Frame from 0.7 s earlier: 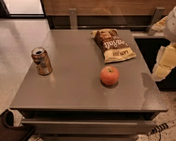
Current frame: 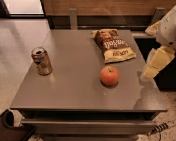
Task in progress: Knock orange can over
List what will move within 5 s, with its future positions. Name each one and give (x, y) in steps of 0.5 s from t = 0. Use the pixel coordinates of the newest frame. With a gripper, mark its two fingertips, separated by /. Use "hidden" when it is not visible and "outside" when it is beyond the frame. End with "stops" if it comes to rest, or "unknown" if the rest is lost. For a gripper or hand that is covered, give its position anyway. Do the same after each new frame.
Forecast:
orange can: (42, 61) (42, 61) (42, 61) (42, 61) (42, 61) (42, 61) (42, 61) (42, 61) (40, 62) (38, 63) (37, 61)
red apple: (109, 75) (109, 75) (109, 75) (109, 75) (109, 75) (110, 76) (110, 76) (109, 76) (109, 77) (111, 84) (118, 97)
robot gripper: (143, 78)/(146, 31) (111, 75)/(121, 34) (85, 75)/(99, 36) (68, 75)/(84, 38) (63, 71)/(79, 36) (56, 73)/(71, 39) (49, 74)/(63, 42) (42, 74)/(56, 44) (36, 70)/(47, 49) (32, 66)/(41, 53) (31, 65)/(40, 51)

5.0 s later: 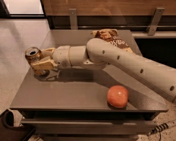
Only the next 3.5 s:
orange can: (37, 61) (39, 57) (43, 54) (47, 50) (50, 52) (51, 58) (49, 62) (49, 62)
red apple: (118, 97) (123, 124) hidden hidden hidden hidden hidden hidden
robot gripper: (31, 65)/(40, 51) (34, 61)/(42, 48) (38, 58)/(45, 44) (43, 54)/(49, 40) (45, 56)/(51, 43) (45, 61)/(53, 48) (45, 66)/(53, 53) (44, 66)/(52, 53)

